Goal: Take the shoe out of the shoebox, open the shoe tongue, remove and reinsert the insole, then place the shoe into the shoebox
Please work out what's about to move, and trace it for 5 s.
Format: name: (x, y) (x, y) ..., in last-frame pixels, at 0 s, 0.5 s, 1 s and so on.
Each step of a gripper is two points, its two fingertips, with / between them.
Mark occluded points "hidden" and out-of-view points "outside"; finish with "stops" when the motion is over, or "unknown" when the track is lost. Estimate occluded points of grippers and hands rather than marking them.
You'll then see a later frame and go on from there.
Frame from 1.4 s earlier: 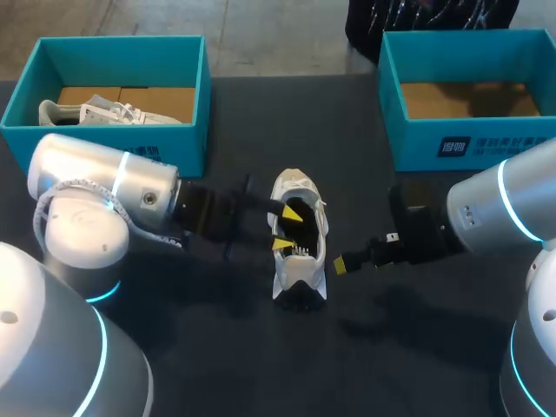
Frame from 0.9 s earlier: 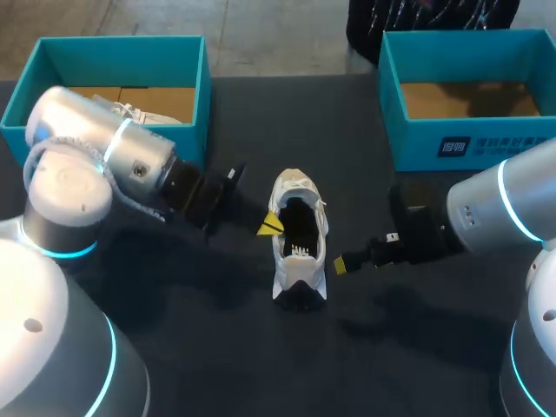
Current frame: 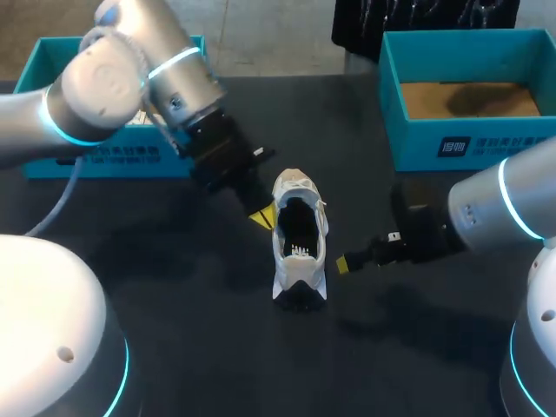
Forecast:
robot's left gripper: (273, 225)/(272, 225) (276, 218)/(275, 218) (282, 216)/(281, 217) (282, 216)/(281, 217) (282, 217)/(281, 217) (284, 226)/(283, 226) (294, 236)/(293, 236) (298, 242)/(298, 242) (303, 251)/(302, 251) (297, 263)/(297, 263) (305, 267)/(305, 268)
robot's right gripper: (341, 269)/(375, 262) (360, 256)/(396, 247) (391, 240)/(427, 229) (421, 224)/(457, 213) (439, 218)/(474, 206) stops

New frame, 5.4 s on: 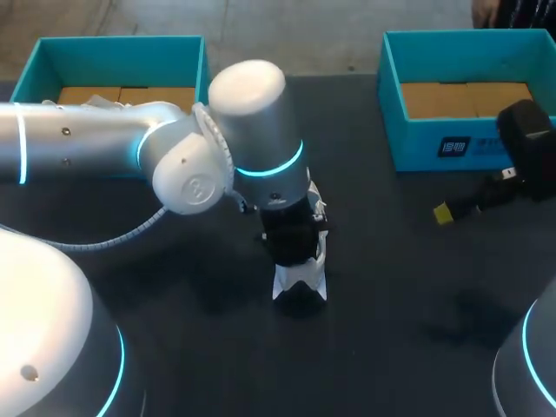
robot's left gripper: (306, 266)/(305, 266) (309, 267)/(309, 267) (306, 237)/(306, 237) (304, 229)/(292, 230) (320, 224)/(275, 228) (316, 213)/(270, 216) (317, 201)/(270, 203) (307, 188)/(276, 188) (300, 209)/(280, 208) (302, 219)/(282, 220) (309, 213)/(286, 216)

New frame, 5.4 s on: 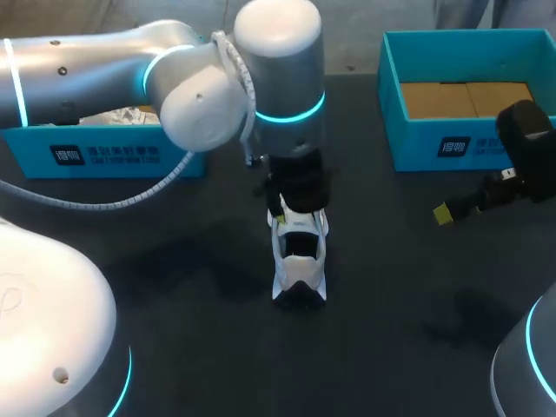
white and beige sneaker: (299, 239) (299, 239) (299, 239) (299, 239) (299, 239) (299, 239) (299, 239) (299, 239) (295, 228) (288, 201) (280, 173)
robot's left gripper: (313, 207)/(284, 218) (306, 199)/(265, 222) (303, 192)/(267, 221) (278, 204)/(260, 245) (276, 234)/(280, 281) (294, 252)/(294, 298) (298, 265)/(295, 308) (298, 280)/(296, 305) (296, 288)/(296, 296) (292, 256)/(292, 263) (287, 224)/(287, 232)

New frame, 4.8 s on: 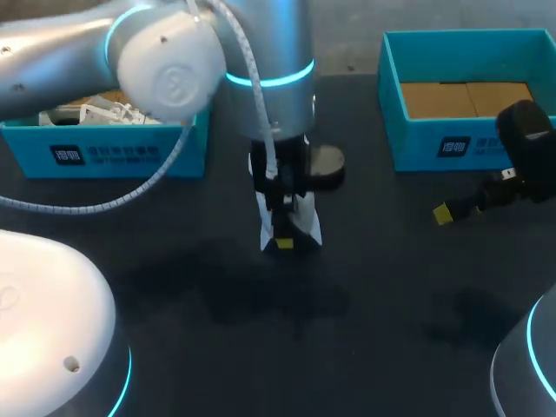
white and beige sneaker: (283, 180) (276, 163) (269, 146) (257, 128) (226, 101) (194, 77) (156, 58) (113, 47) (74, 26) (60, 20) (53, 15)
robot's left gripper: (287, 239)/(287, 246) (283, 207)/(283, 215) (283, 206)/(282, 214) (252, 180)/(250, 187) (210, 147)/(207, 153) (174, 112)/(171, 117) (136, 96)/(132, 100) (92, 83)/(89, 88) (55, 58)/(53, 63) (48, 52)/(47, 57) (41, 44)/(40, 49)

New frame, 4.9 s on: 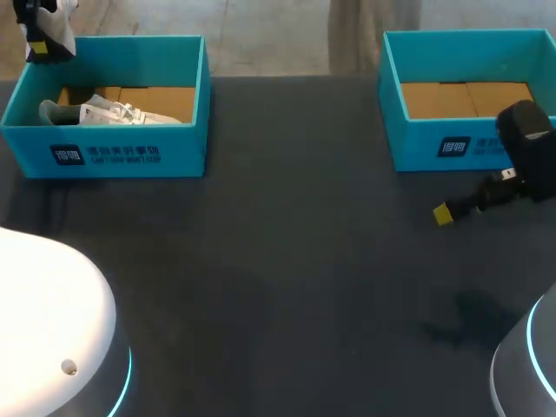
white and beige sneaker: (50, 15) (62, 17) (66, 15) (73, 15) (87, 21) (91, 28) (95, 35) (101, 45) (107, 55) (116, 67) (128, 76)
robot's left gripper: (42, 45)/(41, 50) (35, 44)/(31, 47) (36, 40)/(32, 44) (21, 32)/(14, 34) (20, 30)/(11, 30) (17, 32)/(8, 31) (18, 32)/(10, 30) (29, 38)/(21, 36) (41, 49)/(33, 48) (53, 64)/(46, 62) (68, 73)/(61, 72)

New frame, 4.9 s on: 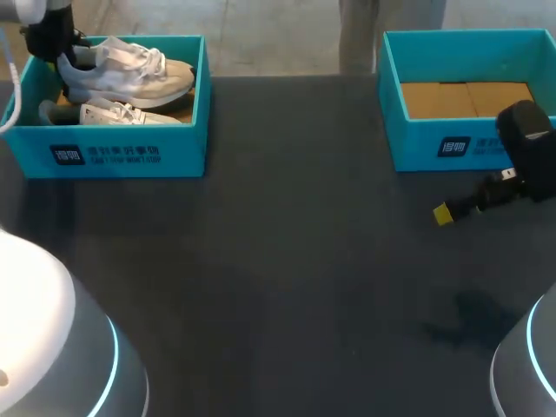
robot's left gripper: (66, 72)/(58, 70) (73, 81)/(66, 79) (81, 85)/(67, 82) (93, 72)/(56, 68) (80, 48)/(40, 48) (61, 43)/(20, 44) (60, 46)/(19, 47) (45, 66)/(3, 65) (40, 88)/(14, 86) (46, 106)/(27, 104) (54, 116)/(33, 113)

